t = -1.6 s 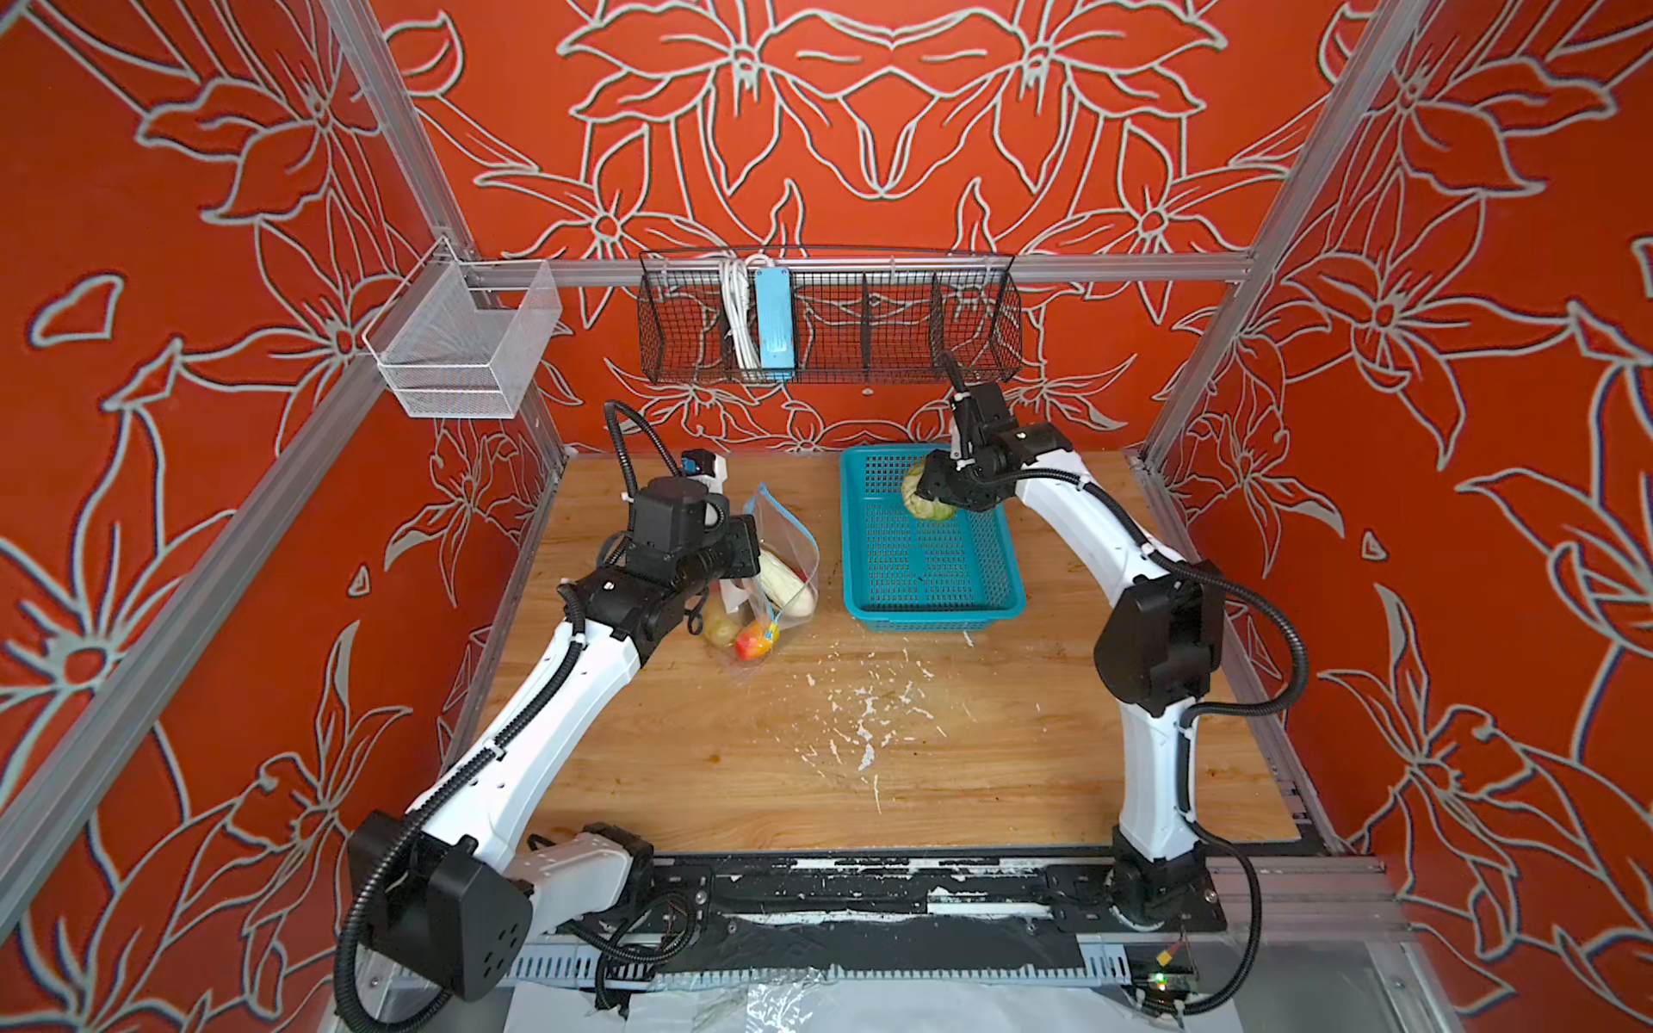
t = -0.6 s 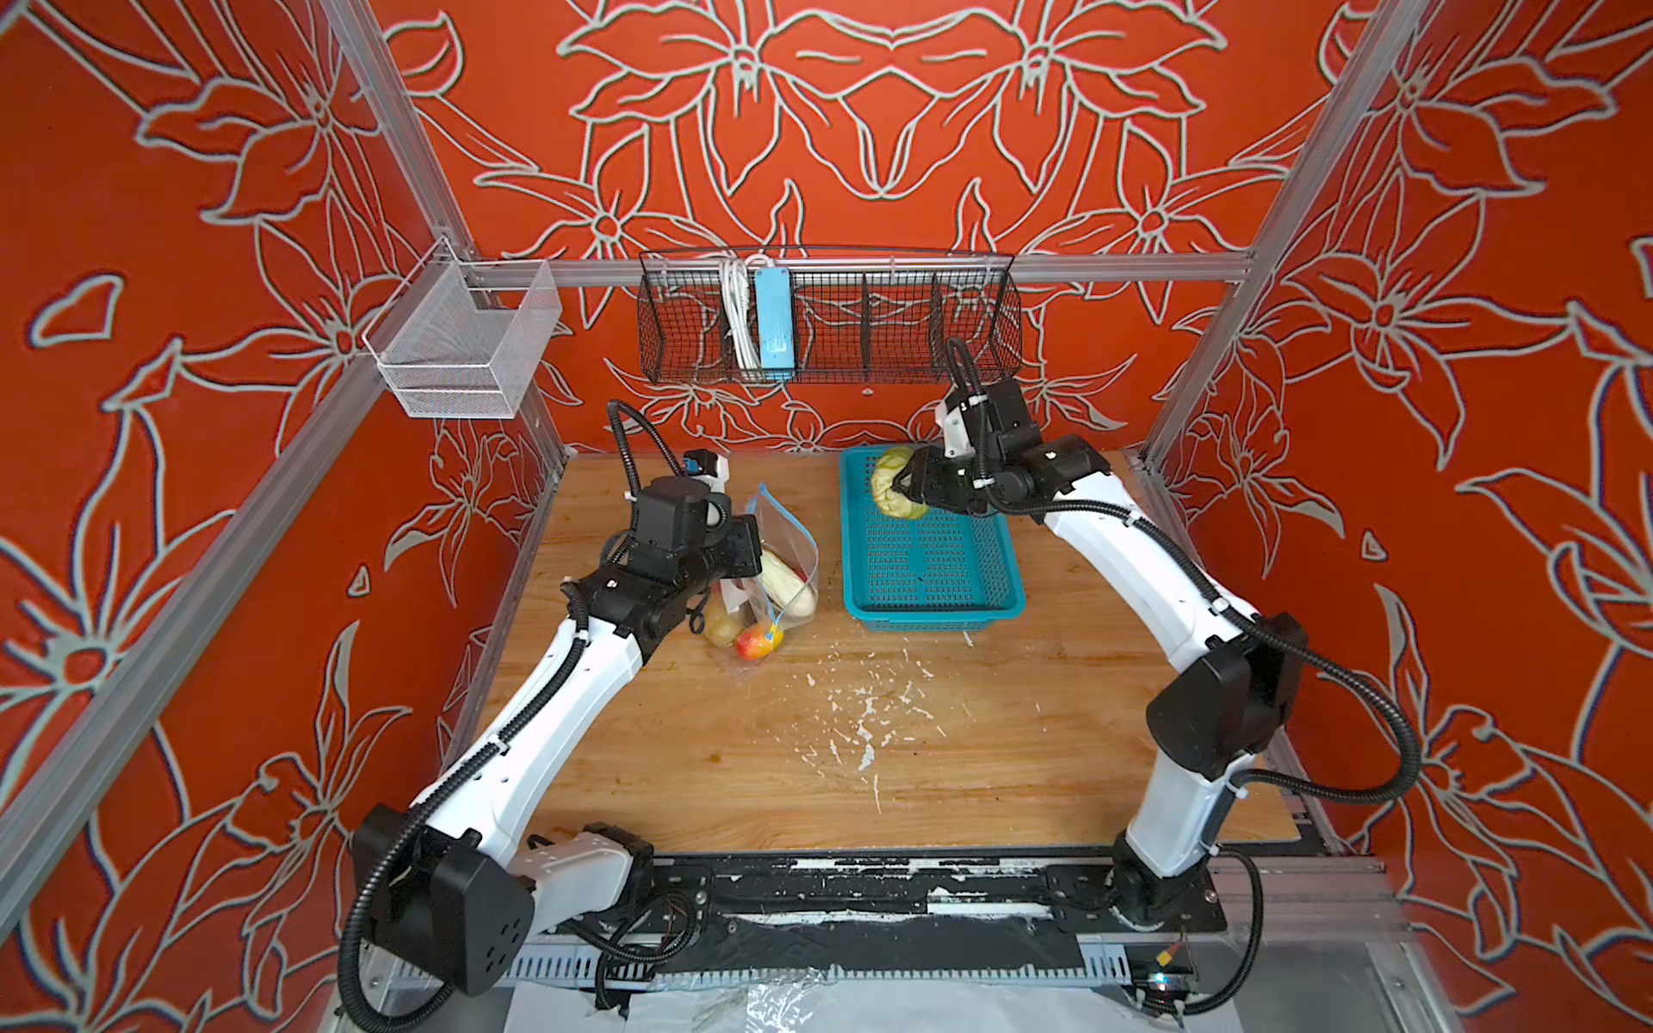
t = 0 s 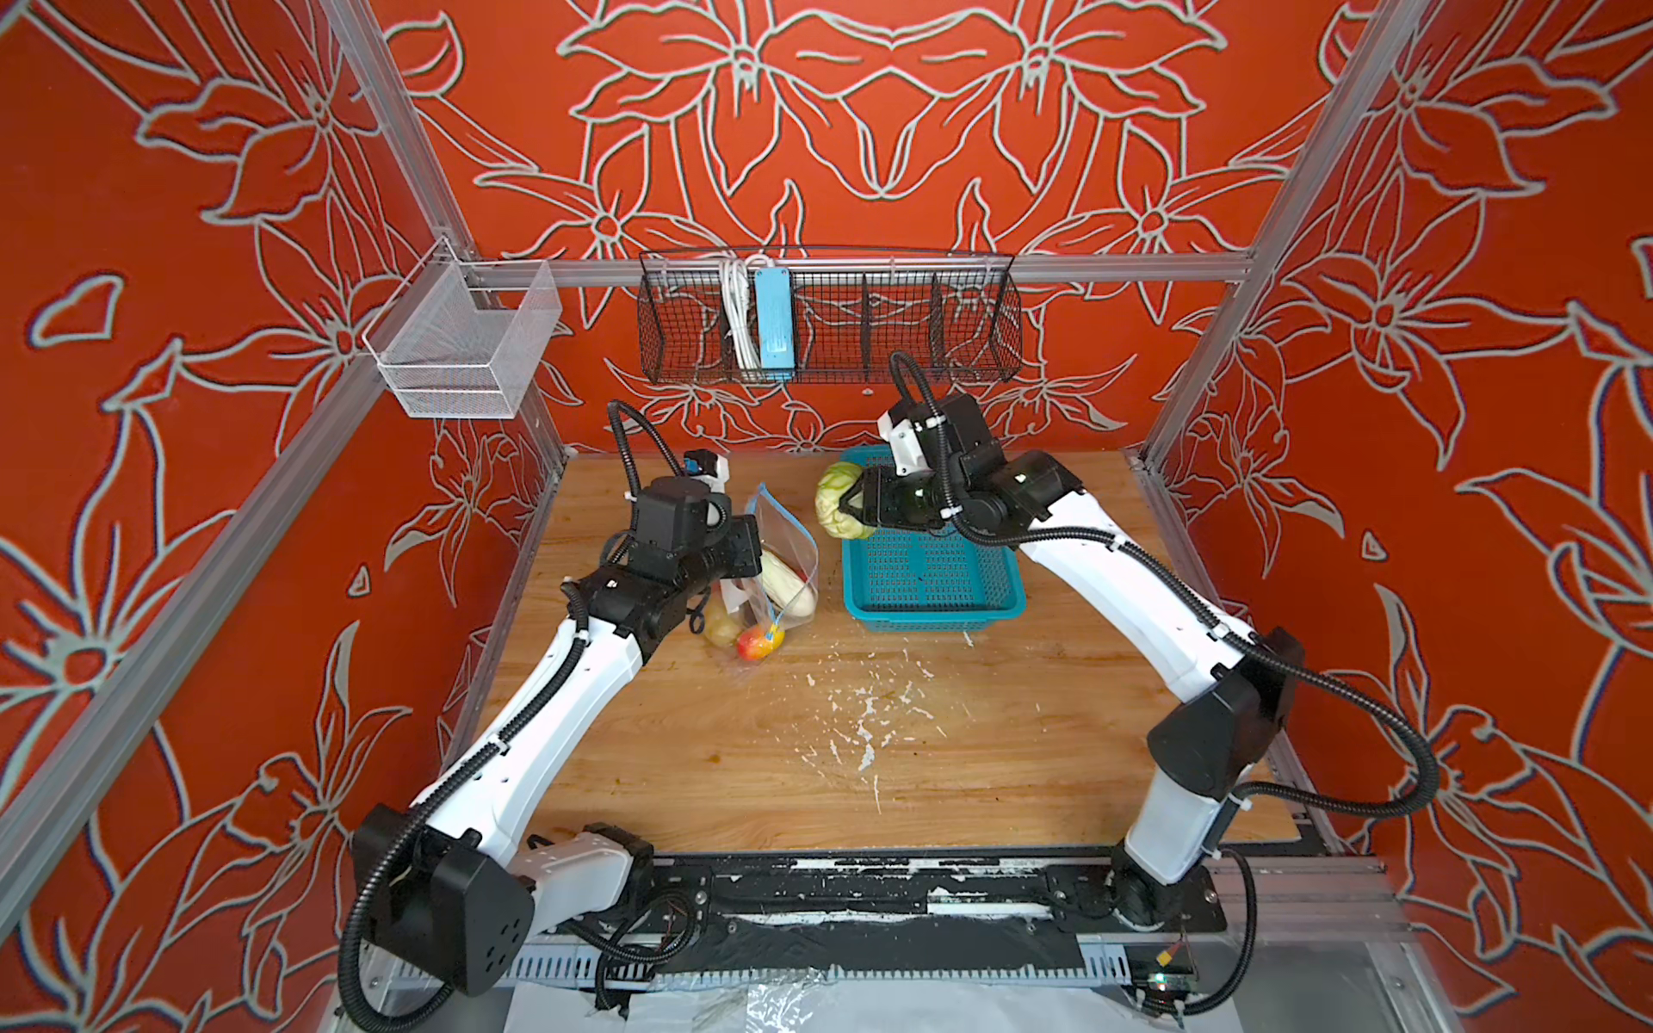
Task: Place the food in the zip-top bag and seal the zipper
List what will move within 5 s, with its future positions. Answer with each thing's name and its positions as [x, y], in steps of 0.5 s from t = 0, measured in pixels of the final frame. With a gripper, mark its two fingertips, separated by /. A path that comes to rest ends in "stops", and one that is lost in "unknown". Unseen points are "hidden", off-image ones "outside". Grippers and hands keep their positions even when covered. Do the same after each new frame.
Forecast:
green toy cabbage: [847, 501] [824, 514] [800, 527] [779, 537] [768, 539] [765, 547] [771, 562] [780, 581] [786, 583] [799, 587] [811, 589]
left gripper: [759, 545]/[759, 555] [757, 545]/[757, 555] [756, 545]/[756, 555] [753, 544]/[753, 555] [752, 542]/[752, 553] [750, 542]/[750, 553] [746, 542]/[746, 553] [748, 542]/[748, 553] [759, 541]/[759, 551] [780, 537]/[780, 547] [802, 531]/[802, 542]
right gripper: [858, 475]/[839, 509] [834, 488]/[818, 521] [810, 502]/[796, 533] [789, 512]/[776, 543] [773, 517]/[762, 549] [756, 523]/[754, 560] [746, 517]/[747, 558] [757, 509]/[761, 553] [784, 516]/[800, 560] [811, 556]/[847, 599] [831, 613]/[883, 654]

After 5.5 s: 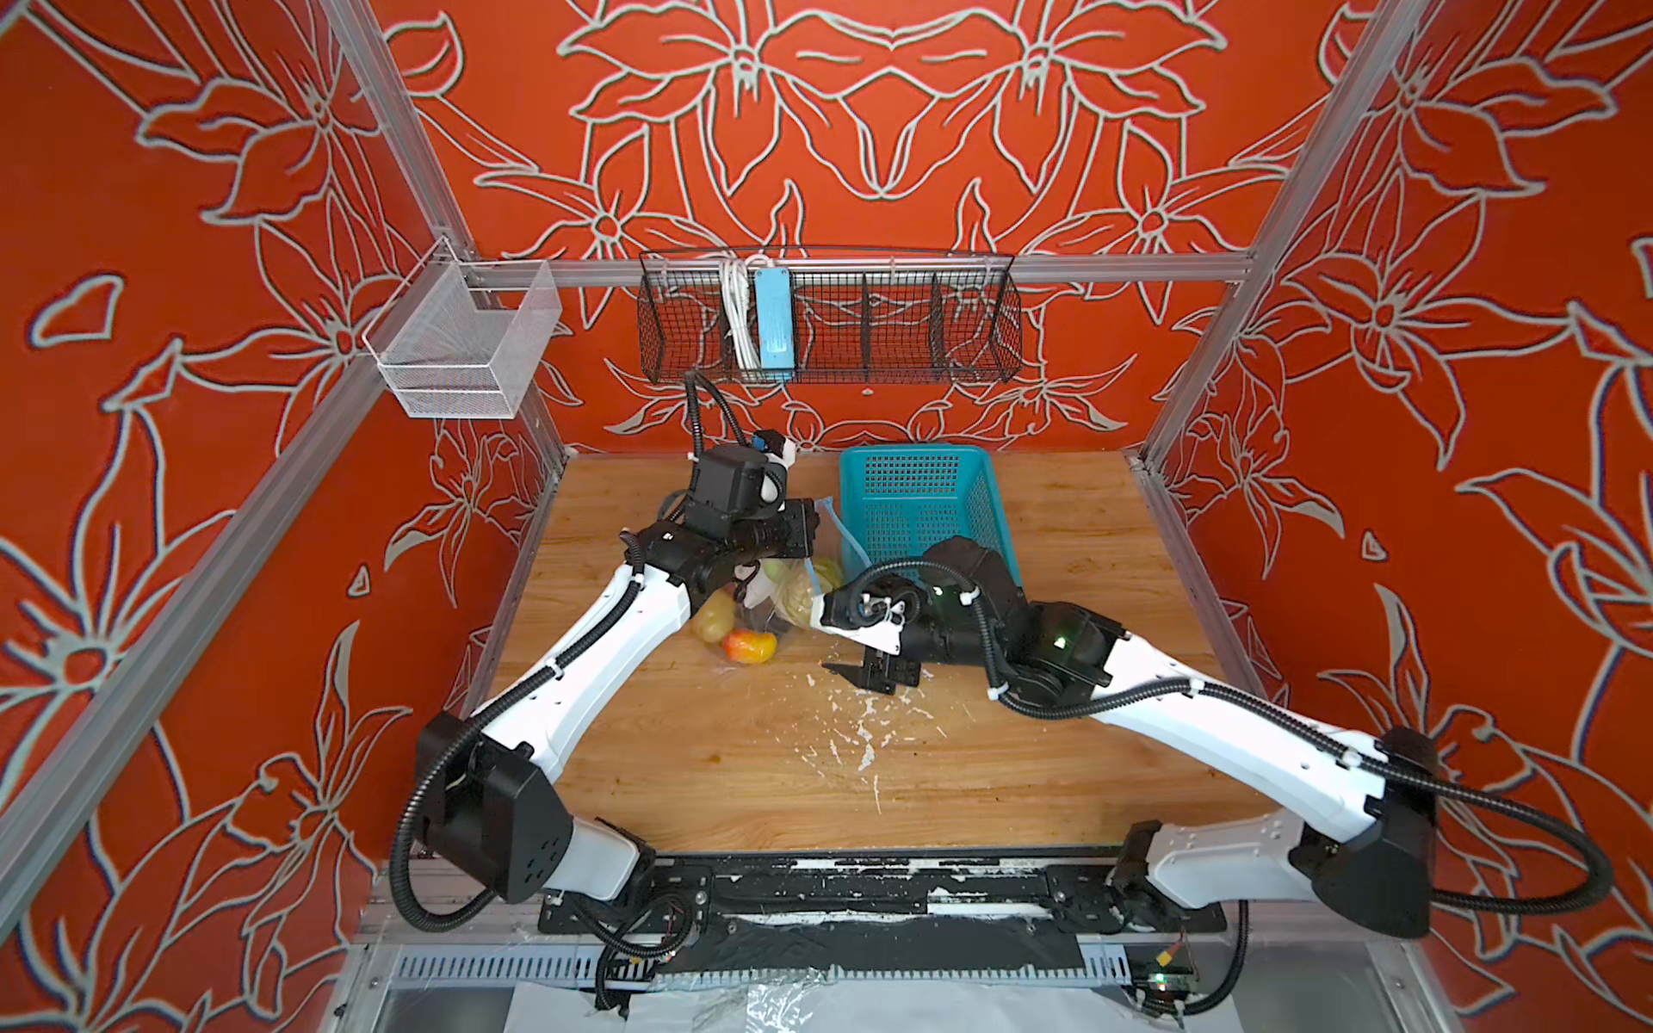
green toy cabbage: [814, 589] [816, 589] [816, 589] [815, 588] [813, 586] [808, 584] hidden [779, 572] [778, 572] [782, 583] [789, 590]
clear zip-top bag with toy food: [777, 584] [785, 581] [785, 581] [785, 581] [785, 581] [780, 577] [767, 571] [746, 565] [756, 576] [763, 585] [766, 590]
left gripper: [816, 522]/[816, 532] [821, 519]/[821, 529] [821, 519]/[821, 529] [822, 519]/[822, 529] [826, 518]/[825, 531] [816, 504]/[813, 530] [723, 483]/[727, 516] [687, 533]/[691, 576] [715, 564]/[702, 619] [747, 584]/[714, 643] [762, 584]/[719, 643]
right gripper: [824, 664]/[883, 692] [814, 651]/[855, 692] [796, 649]/[830, 682] [781, 647]/[804, 673] [770, 644]/[785, 666] [758, 628]/[768, 645] [740, 587]/[747, 599] [737, 545]/[745, 555] [750, 535]/[758, 545] stops

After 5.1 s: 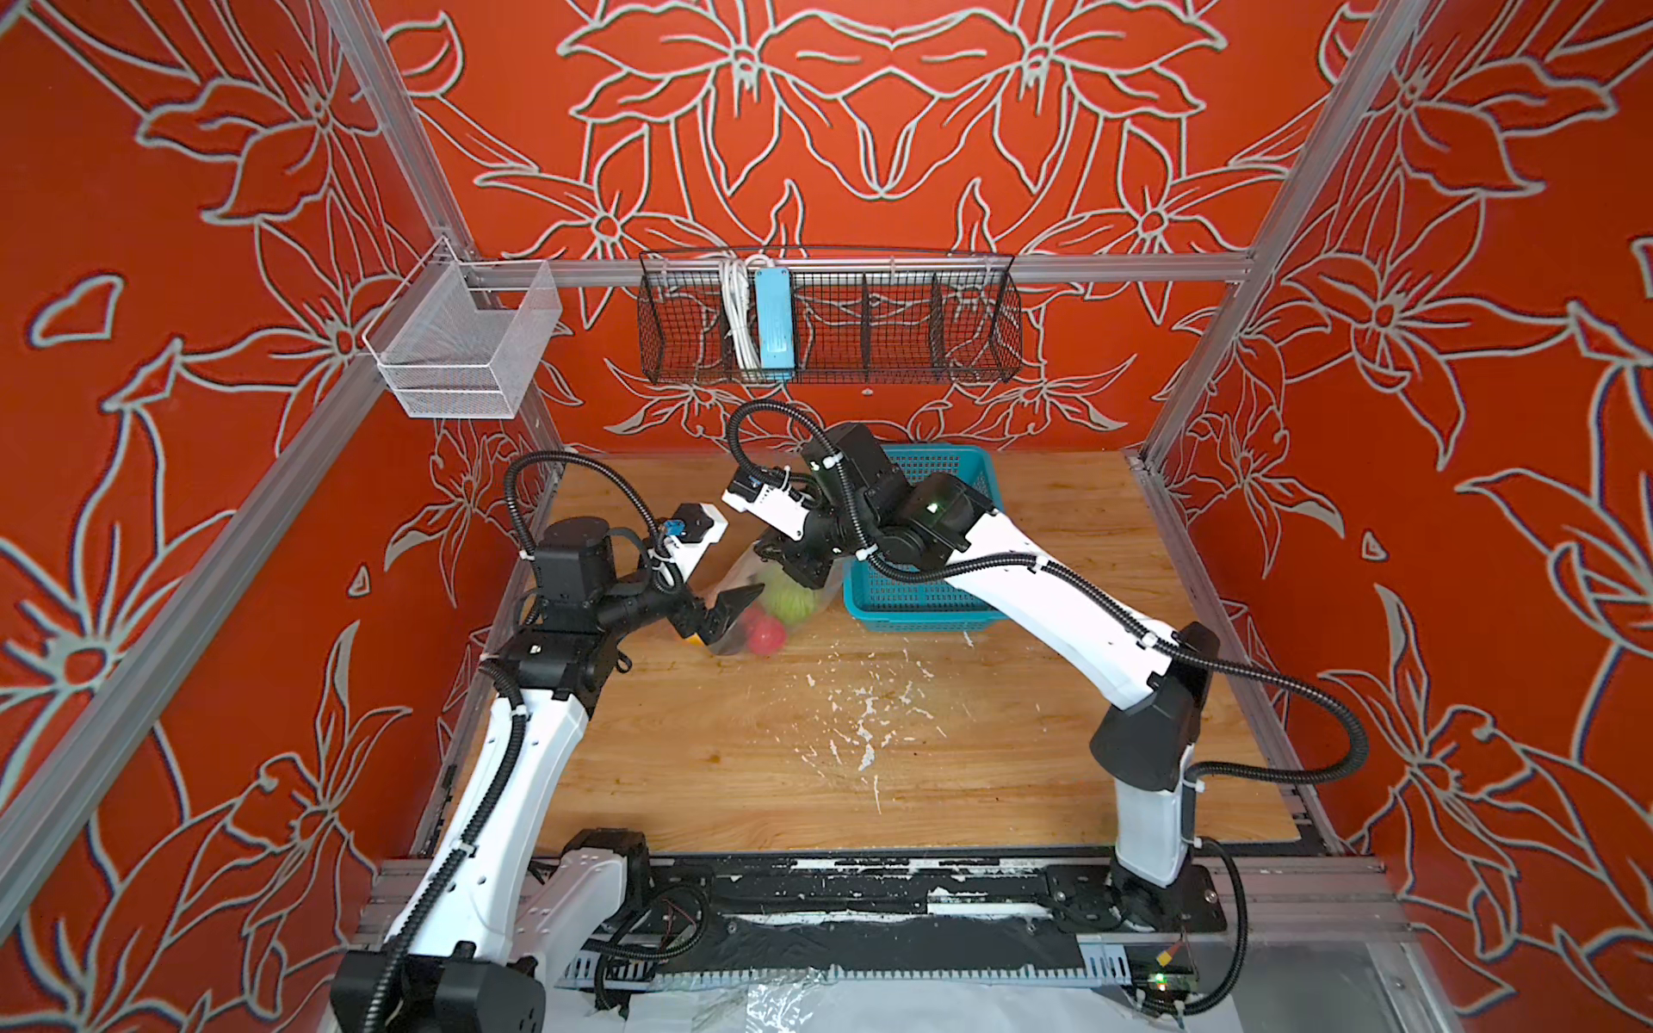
left gripper: [765, 584]/[721, 643] [793, 586]/[739, 622] [776, 565]/[747, 602] [772, 562]/[749, 594] [776, 561]/[753, 590] [777, 560]/[754, 589] [777, 559]/[754, 589] [777, 560]/[755, 589] [778, 566]/[761, 587] [780, 570]/[771, 583] [779, 565]/[772, 578]

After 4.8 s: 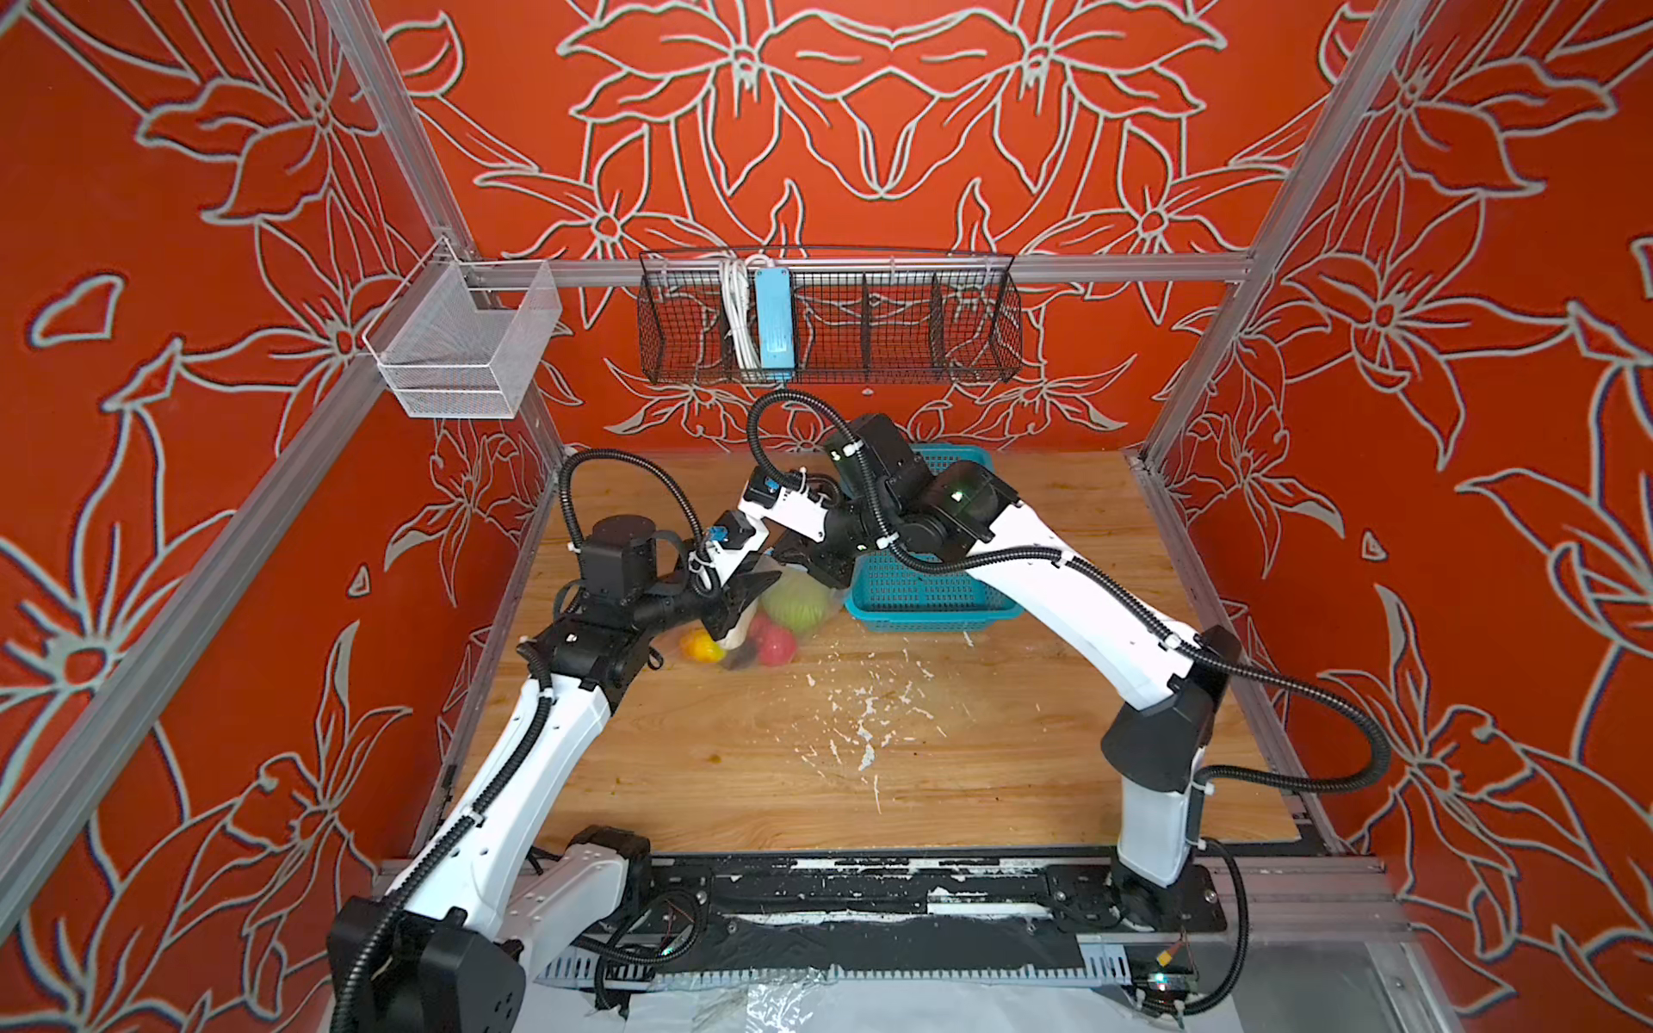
green toy cabbage: [796, 602] [796, 602] [791, 603] [785, 605] [779, 607] [770, 603] [763, 597] [757, 591] [765, 591] [772, 609] [778, 643]
clear zip-top bag with toy food: [765, 599] [765, 599] [761, 600] [756, 601] [750, 601] [740, 592] [734, 585] [729, 578] [734, 578] [736, 597] [735, 635]
left gripper: [780, 568]/[772, 581] [778, 559]/[770, 572] [765, 548]/[759, 560] [750, 537]/[747, 548] [734, 526]/[734, 536] [714, 513]/[717, 523] [700, 504]/[704, 513] [686, 496]/[692, 504] [677, 498]/[684, 506] [657, 521]/[665, 529] [644, 564]/[652, 572]
right gripper: [772, 547]/[780, 555] [772, 545]/[780, 553] [774, 545]/[781, 553] [776, 545]/[782, 553] [778, 544]/[783, 552] [798, 540]/[803, 548] [821, 537]/[826, 545] [843, 534]/[848, 542] [852, 529]/[855, 538] [853, 539]/[858, 549] [849, 568]/[853, 579]

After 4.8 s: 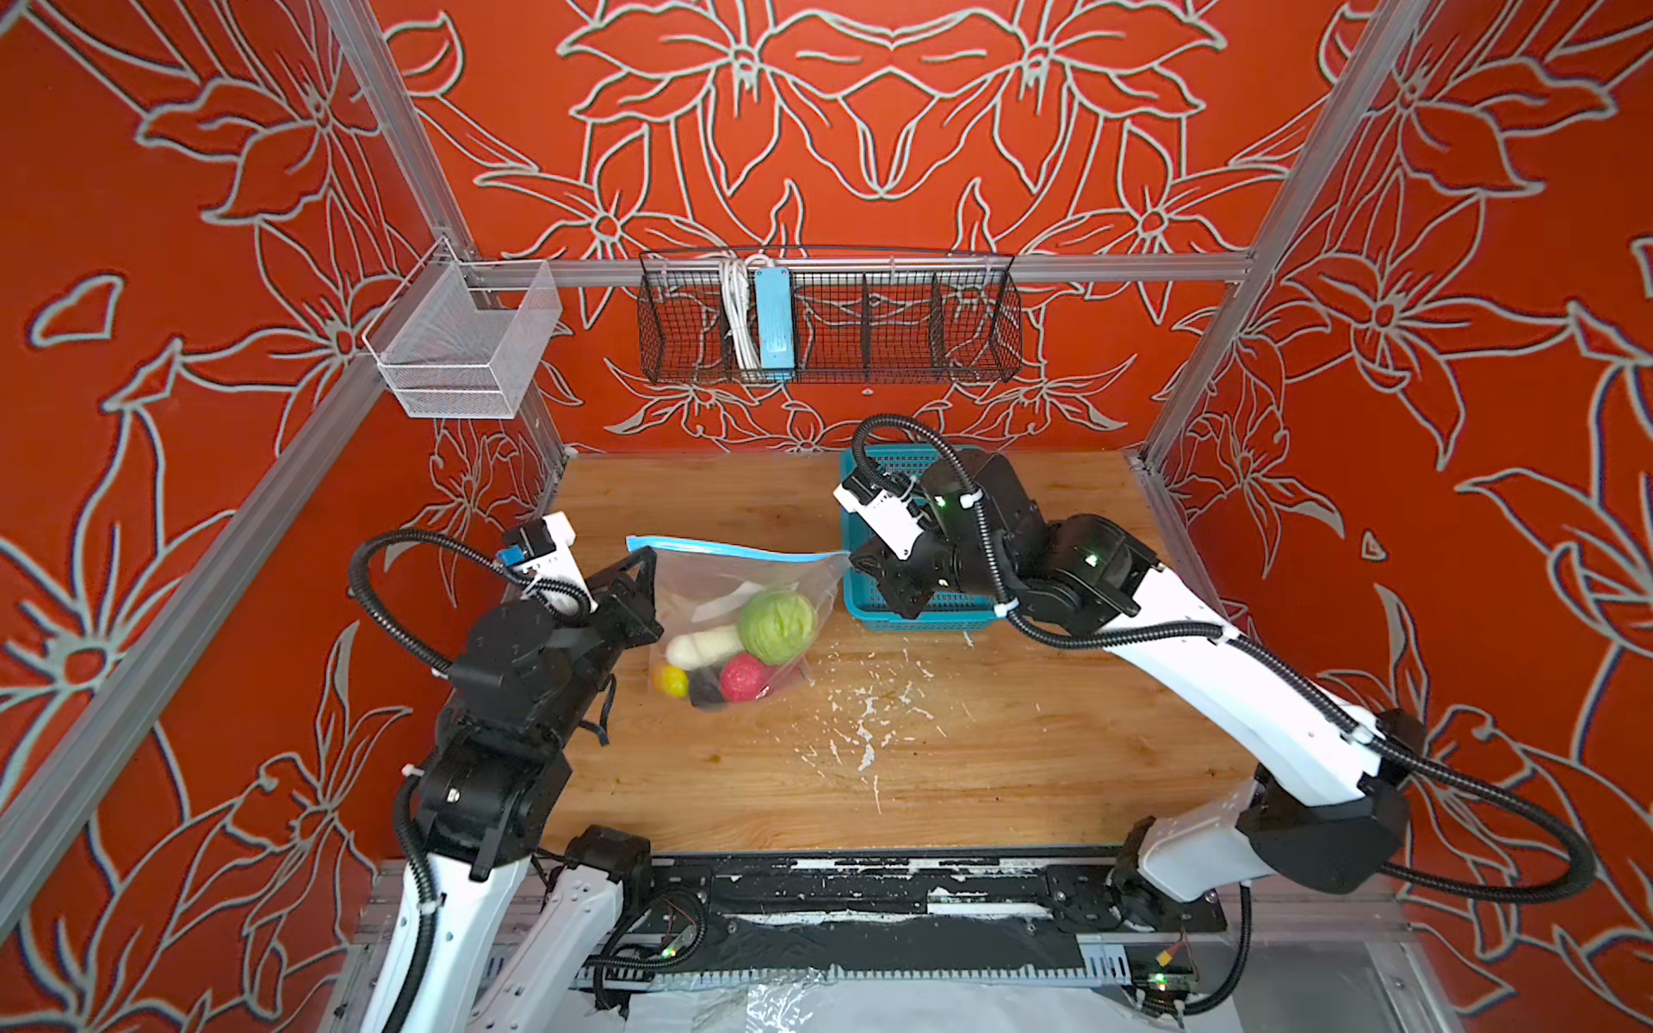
green toy cabbage: [775, 628] [783, 661] [796, 615] [785, 591] stops
clear zip-top bag with toy food: [733, 620] [736, 653] [765, 617] [757, 591] stops
left gripper: [643, 547]/[651, 555] [646, 584]/[653, 591] [700, 537]/[705, 547] [713, 498]/[715, 506] [721, 473]/[728, 493] [699, 497]/[710, 523] [678, 522]/[692, 555] [667, 561]/[684, 601] [661, 596]/[677, 635] [663, 612]/[677, 650] [674, 612]/[686, 653]
right gripper: [852, 553]/[855, 563] [845, 586]/[850, 597] [808, 506]/[814, 514] [806, 496]/[811, 504] [783, 488]/[798, 516] [810, 487]/[828, 518] [842, 493]/[861, 529] [907, 520]/[919, 562] [975, 548]/[978, 592] [1011, 570]/[1010, 614] [1032, 592]/[1027, 636]

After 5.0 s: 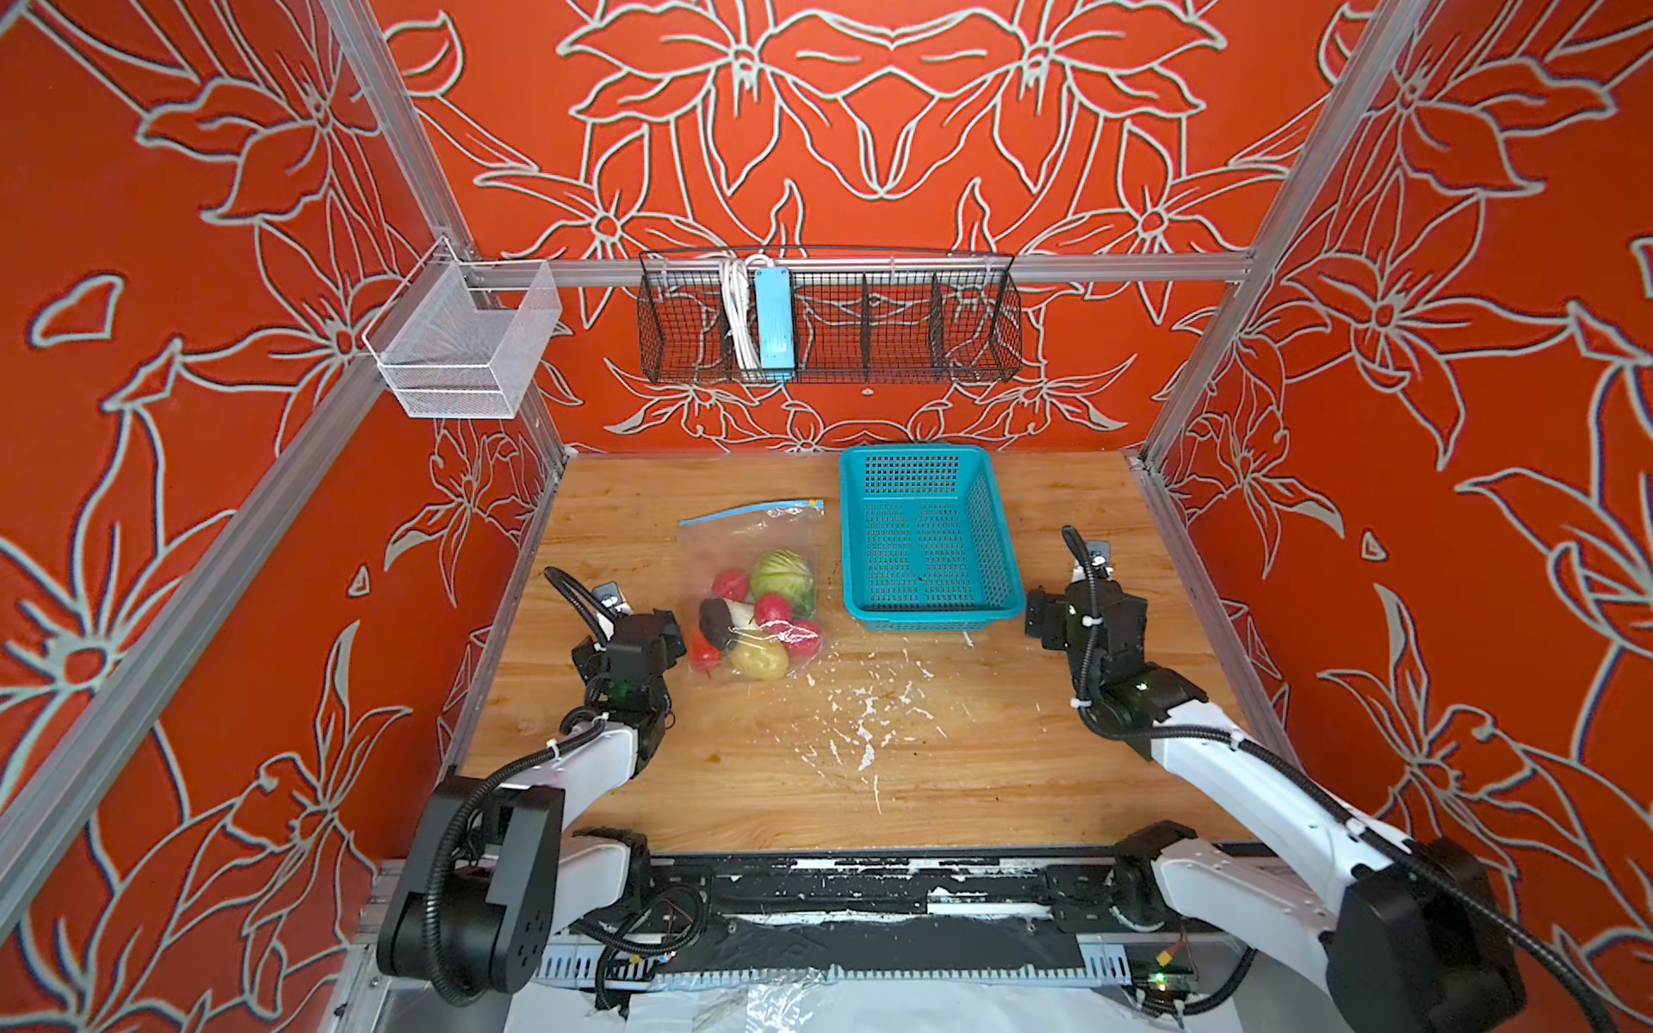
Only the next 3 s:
left gripper: [671, 612]/[685, 653] [703, 605]/[714, 646] [718, 602]/[728, 643] stops
right gripper: [1030, 591]/[1025, 635] [1057, 600]/[1050, 641] [1078, 604]/[1068, 642] [1064, 602]/[1055, 640] [1043, 599]/[1037, 640] stops

